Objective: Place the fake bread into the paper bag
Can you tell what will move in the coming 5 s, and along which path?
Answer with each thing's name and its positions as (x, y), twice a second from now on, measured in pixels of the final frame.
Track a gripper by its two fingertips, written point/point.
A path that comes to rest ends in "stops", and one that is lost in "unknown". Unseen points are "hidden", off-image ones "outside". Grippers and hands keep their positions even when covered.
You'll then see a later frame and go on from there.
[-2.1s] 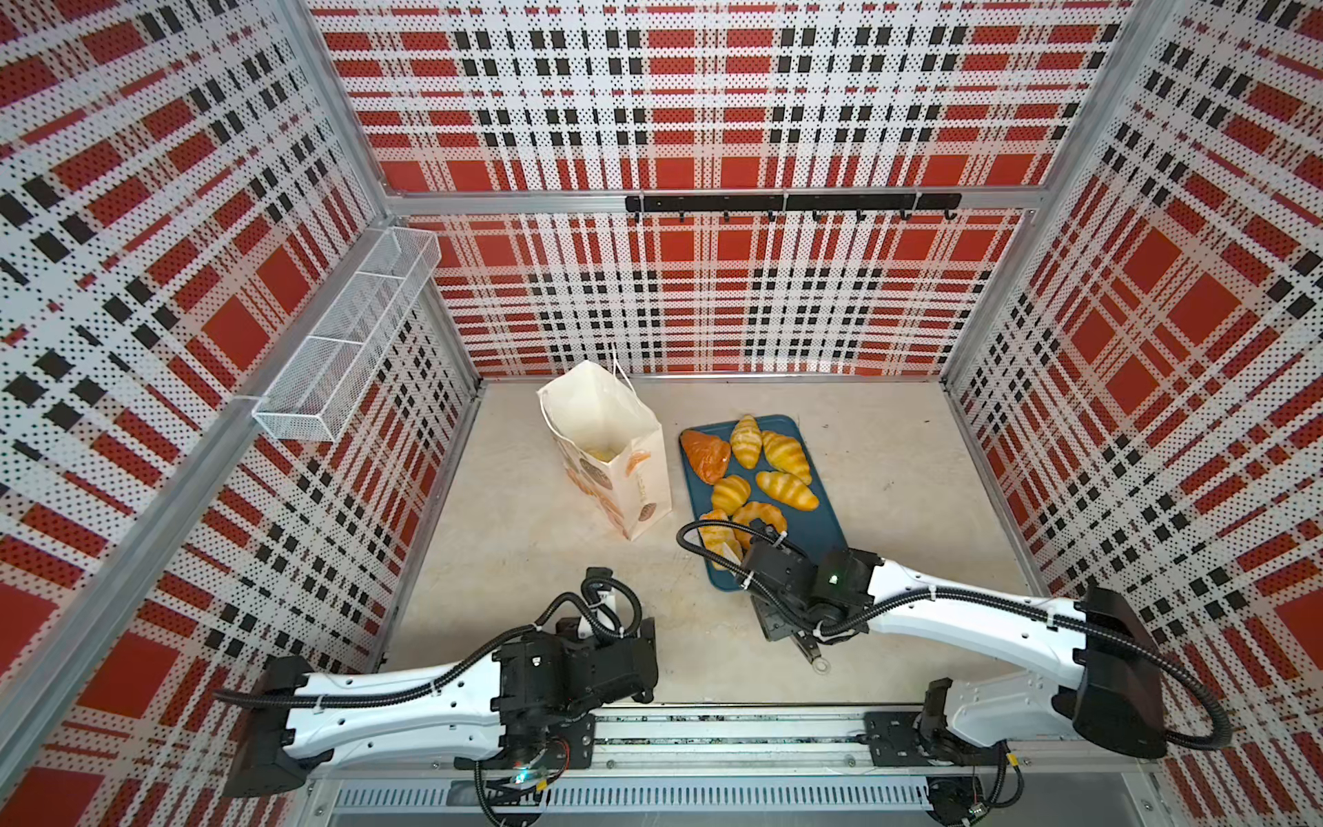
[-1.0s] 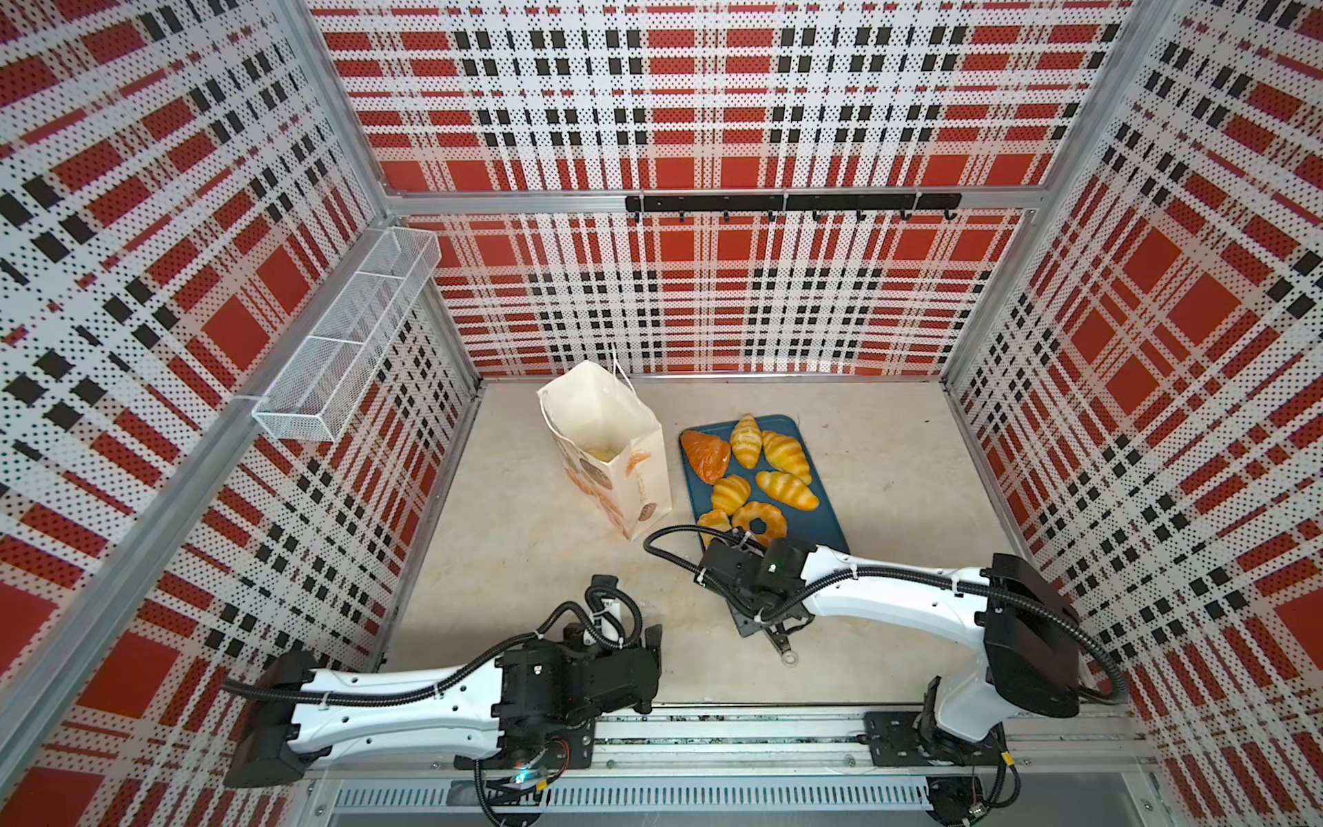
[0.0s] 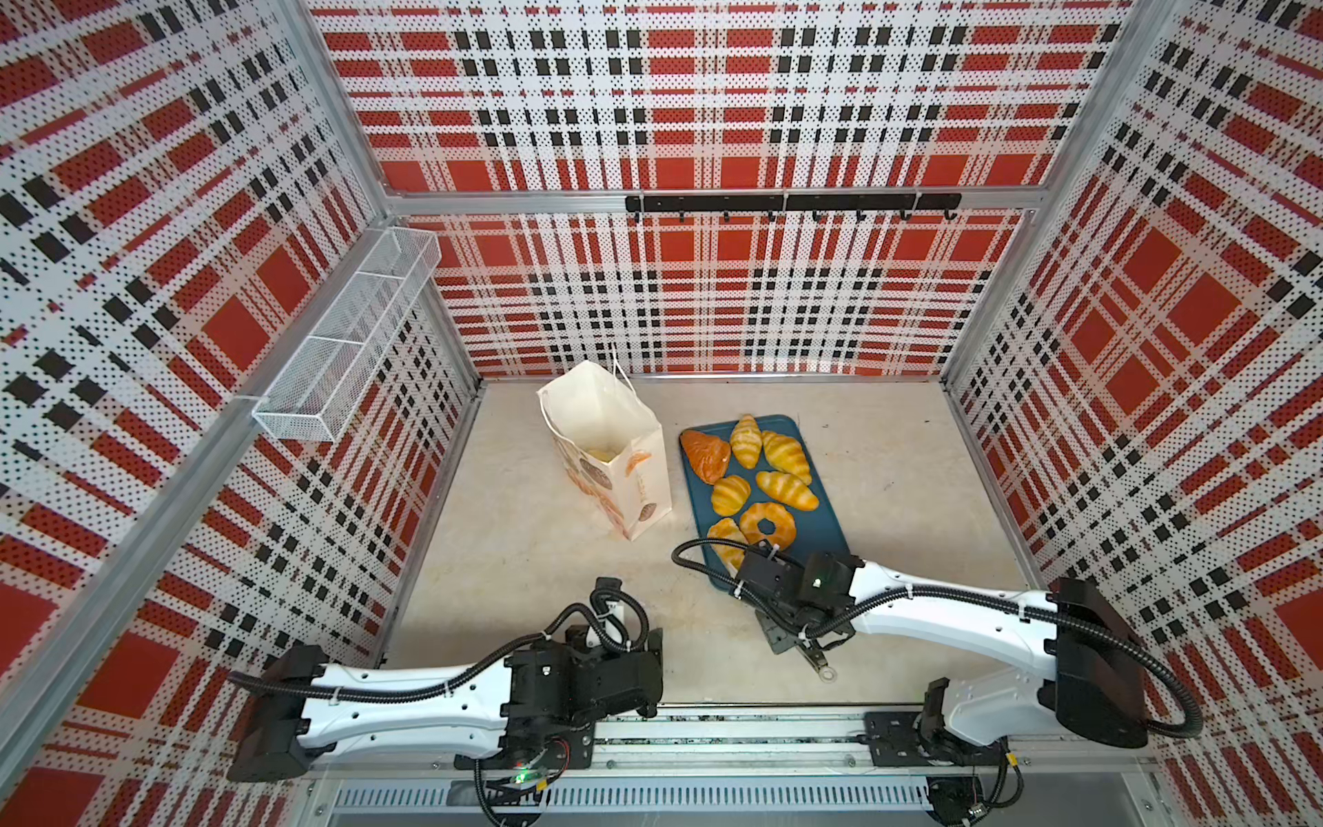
twisted yellow bread: (728, 544) (728, 544) (724, 542) (724, 542) (722, 538) (718, 524) (717, 492) (699, 434) (652, 394) (620, 386) (612, 393)
robot's left gripper: (604, 629)/(659, 634) (605, 630)/(660, 635) (605, 630)/(660, 635) (605, 630)/(660, 634) (605, 628)/(660, 633) (608, 615)/(663, 620) (608, 583)/(664, 587) (616, 535)/(672, 544) (603, 500)/(659, 506) (563, 503)/(619, 500) (559, 517)/(615, 511)
robot's right gripper: (774, 628)/(801, 614) (763, 622)/(792, 607) (753, 613)/(780, 596) (758, 614)/(779, 600) (758, 610)/(775, 598) (758, 596)/(774, 586) (760, 564)/(777, 555) (747, 500)/(765, 490) (702, 465)/(719, 454) (675, 466)/(690, 454) (668, 471)/(685, 459)

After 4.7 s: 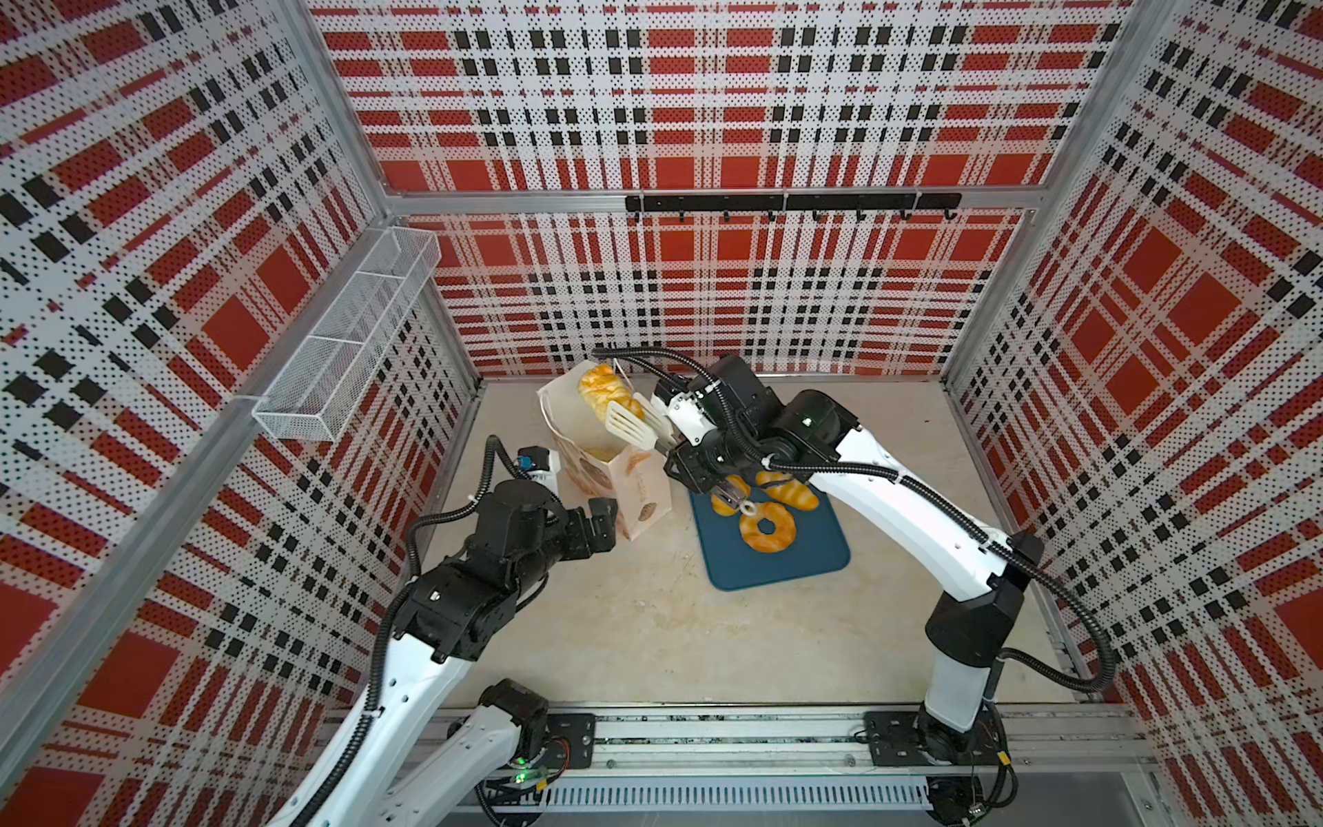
robot's left gripper: (557, 511)/(613, 505) (563, 519)/(619, 514) (578, 522)/(635, 522) (598, 529)/(655, 533) (629, 530)/(686, 539) (645, 546)/(701, 556) (673, 559)/(727, 573) stops
robot's right gripper: (669, 471)/(684, 459) (668, 468)/(686, 454) (665, 469)/(690, 450) (684, 469)/(711, 449) (775, 493)/(805, 478) (806, 552)/(836, 542) (807, 575)/(836, 568) (797, 577)/(824, 571) (793, 585)/(817, 579) (802, 567)/(828, 560) (794, 557)/(819, 548)

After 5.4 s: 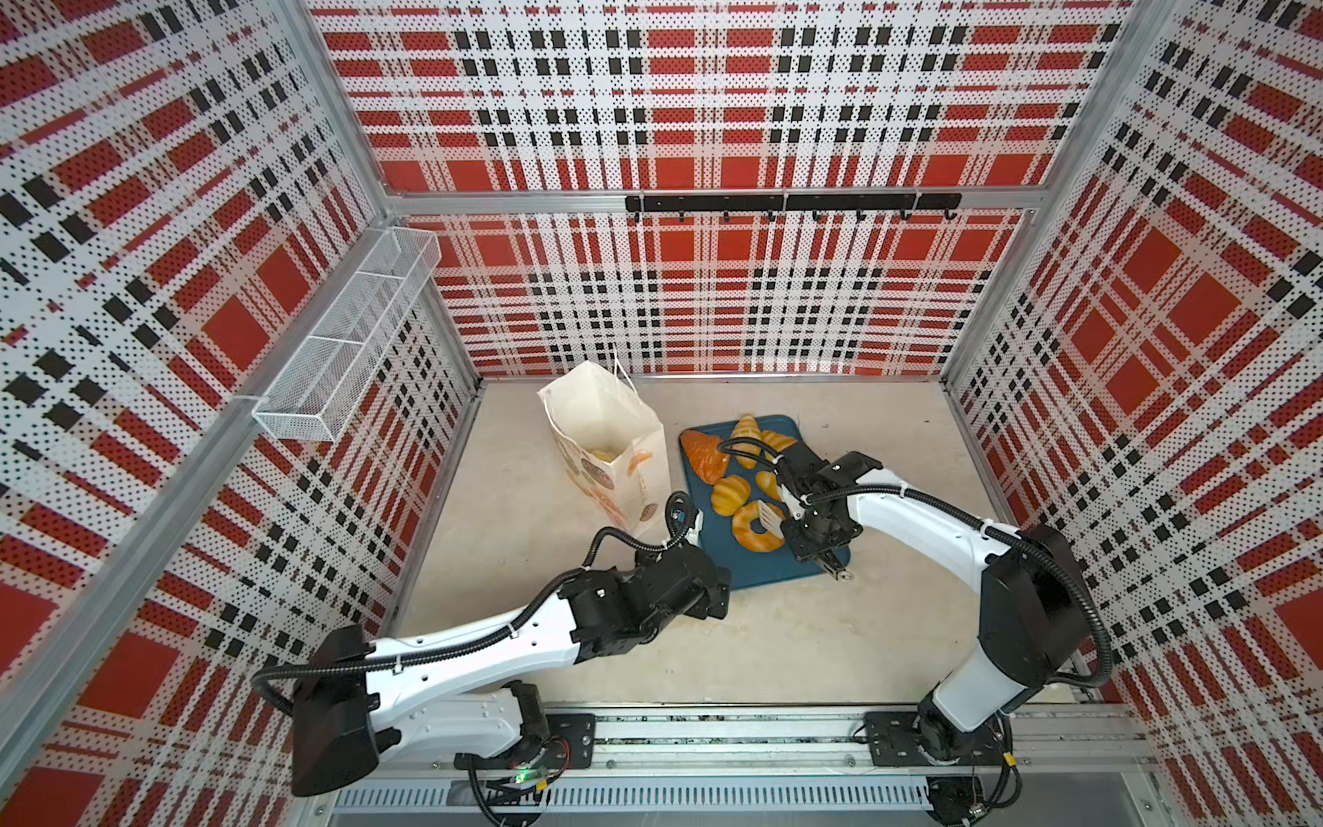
ring-shaped bread: (759, 525) (756, 525) (755, 525) (755, 523) (755, 519) (749, 505) (724, 471) (694, 431) (662, 400) (621, 406) (610, 427)
robot's left gripper: (673, 559)/(728, 573) (670, 556)/(725, 569) (668, 557)/(724, 569) (663, 556)/(719, 568) (660, 556)/(715, 567) (654, 547)/(710, 559) (628, 526)/(686, 535) (589, 507)/(649, 512) (546, 505)/(607, 502) (530, 513)/(590, 505) (534, 522)/(593, 514)
robot's right gripper: (797, 554)/(820, 545) (800, 554)/(820, 543) (797, 555)/(813, 544) (801, 553)/(811, 546) (803, 549)/(812, 543) (798, 542)/(808, 537) (788, 529)/(800, 524) (759, 484)/(771, 479) (713, 446)/(724, 439) (673, 445)/(685, 436) (659, 442)/(676, 429)

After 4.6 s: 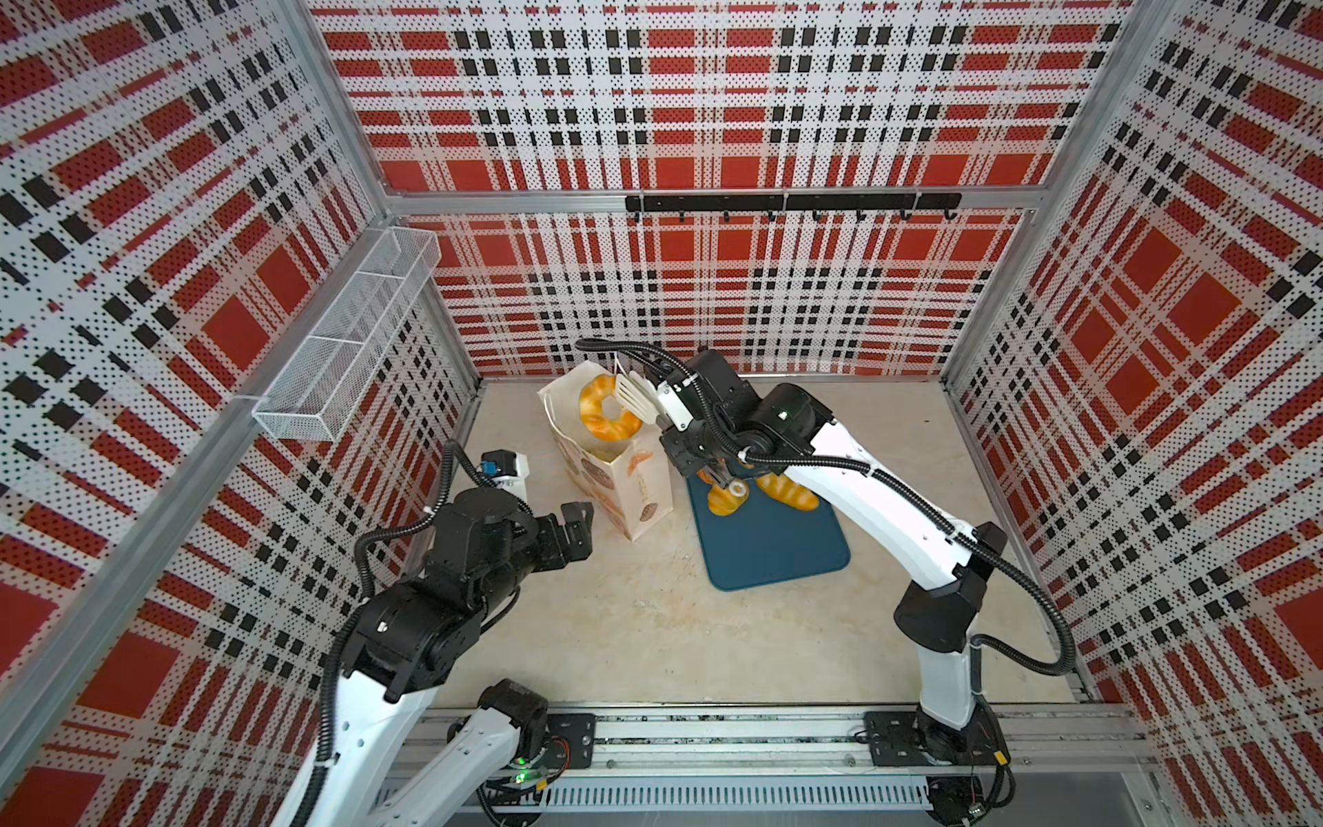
ring-shaped bread: (610, 407) (610, 434) (614, 455) (614, 459) hidden hidden hidden hidden hidden hidden hidden
robot's left gripper: (530, 517)/(590, 509) (536, 525)/(594, 517) (538, 534)/(595, 526) (574, 533)/(632, 535) (623, 533)/(680, 541) (654, 542)/(709, 551) (676, 552)/(730, 564) (680, 555)/(734, 566) stops
robot's right gripper: (668, 444)/(681, 435) (657, 441)/(679, 424) (669, 452)/(692, 432) (732, 468)/(757, 449) (806, 499)/(833, 486) (837, 538)/(866, 530) (824, 539)/(852, 531) (814, 551)/(839, 543) (815, 559)/(841, 551) (819, 548)/(845, 540) (811, 539)/(836, 530)

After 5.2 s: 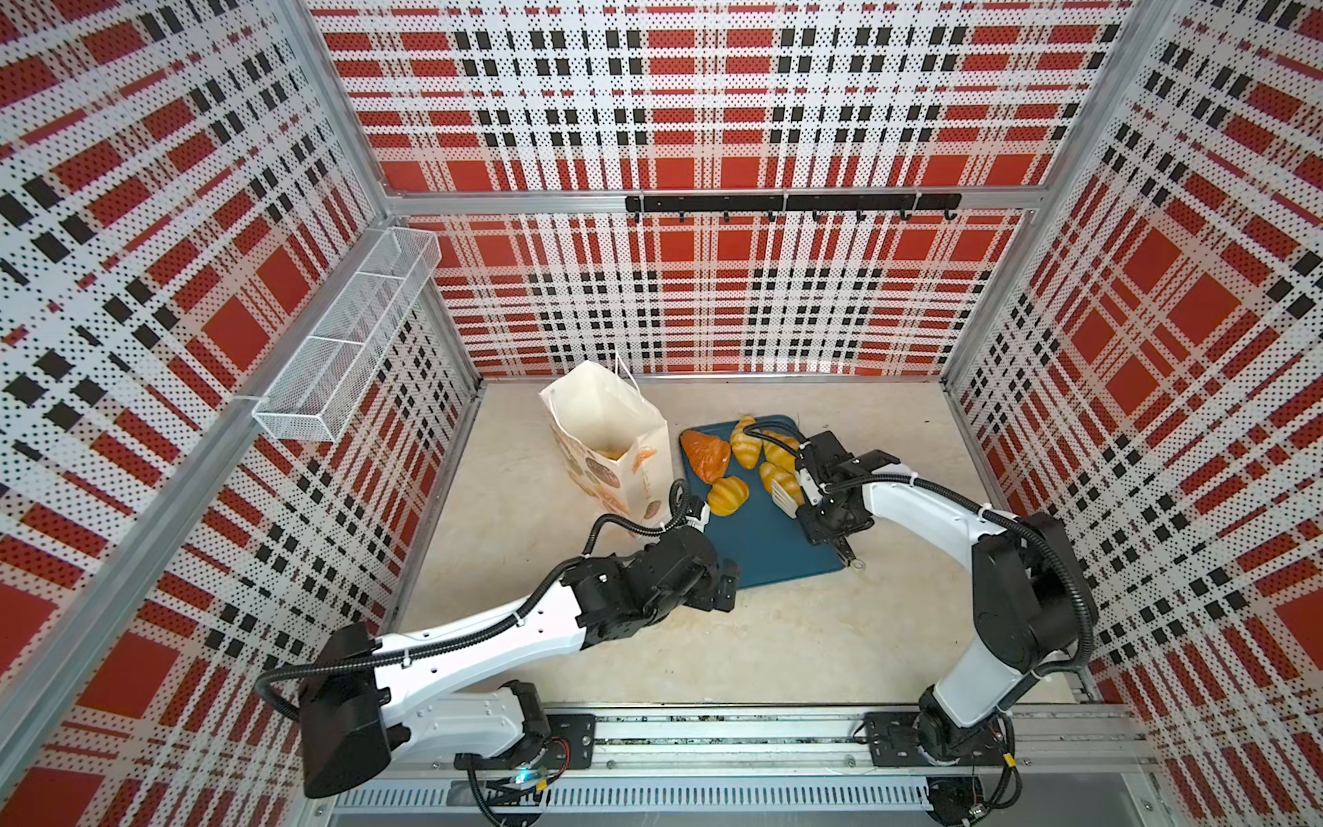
long striped bread roll: (781, 486) (779, 487) (777, 486) (774, 476) (764, 462) (742, 447) (716, 418) (667, 394) (615, 393) (602, 393) (606, 433)
robot's left gripper: (684, 559)/(738, 571) (680, 554)/(734, 566) (667, 554)/(721, 565) (656, 549)/(710, 559) (654, 539)/(708, 550) (641, 529)/(696, 540) (604, 513)/(661, 520) (572, 509)/(631, 511) (551, 518)/(609, 514) (553, 526)/(611, 523) (557, 527)/(614, 524)
robot's right gripper: (807, 536)/(832, 526) (806, 539)/(825, 530) (806, 530)/(823, 523) (804, 528)/(821, 522) (797, 524)/(814, 519) (777, 512)/(793, 507) (758, 490)/(775, 483) (715, 472)/(731, 463) (663, 469)/(679, 459) (648, 458)/(669, 445) (649, 458)/(675, 441)

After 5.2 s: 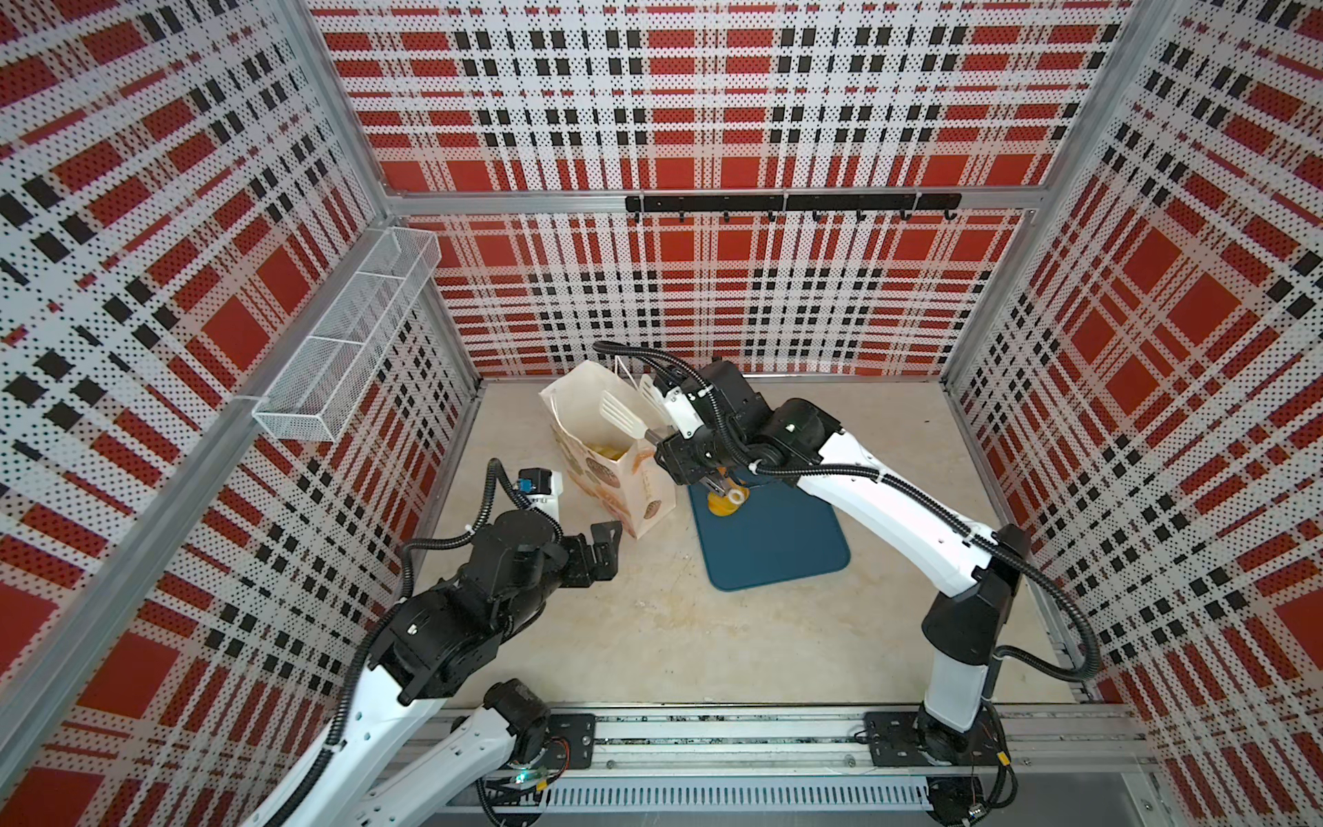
robot's left gripper: (562, 528)/(620, 527) (579, 537)/(637, 542) (617, 538)/(675, 549) (654, 541)/(710, 553) (684, 553)/(739, 566) (690, 560)/(744, 574) (689, 564)/(742, 577) (679, 570)/(732, 581) stops
robot's right gripper: (658, 459)/(684, 442) (724, 464)/(752, 447) (772, 478)/(800, 464) (806, 502)/(835, 492) (822, 516)/(850, 509) (822, 523)/(850, 516) (818, 516)/(844, 507) (812, 511)/(834, 503) (813, 510)/(837, 502) (810, 507)/(834, 498) (804, 499)/(828, 489)

